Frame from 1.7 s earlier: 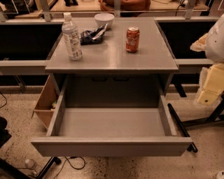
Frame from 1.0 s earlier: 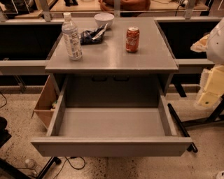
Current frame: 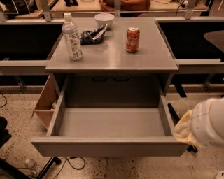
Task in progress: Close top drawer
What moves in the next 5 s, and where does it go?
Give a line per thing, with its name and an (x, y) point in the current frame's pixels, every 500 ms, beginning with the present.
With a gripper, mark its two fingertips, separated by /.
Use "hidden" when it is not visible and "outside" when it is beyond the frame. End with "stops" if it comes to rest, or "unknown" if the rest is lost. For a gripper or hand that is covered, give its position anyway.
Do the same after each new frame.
gray drawer: (112, 117) (112, 117) (112, 117) (112, 115) (112, 113) (112, 111) (112, 108) (112, 104) (111, 100) (111, 97) (111, 95)
robot gripper with yellow fingers: (175, 130)/(175, 135) (170, 142)/(170, 148) (165, 155)/(165, 160) (160, 158)/(160, 163) (159, 153)/(158, 158) (158, 147)/(157, 153) (157, 139)/(156, 144) (155, 130)/(154, 135) (152, 121)/(151, 125) (151, 115)/(150, 120) (149, 110)/(149, 114)

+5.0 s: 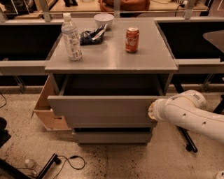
gray drawer: (111, 95) (112, 93) (112, 93) (112, 93) (112, 89) stops
robot gripper with yellow fingers: (149, 110)/(149, 114) (148, 106)/(148, 110) (148, 105)/(148, 109) (148, 104)/(148, 110) (149, 88)/(151, 127) (149, 88)/(149, 124) (146, 91)/(146, 113) (145, 87)/(145, 95) (149, 66)/(150, 70) (169, 68)/(170, 72) (189, 78)/(191, 83)

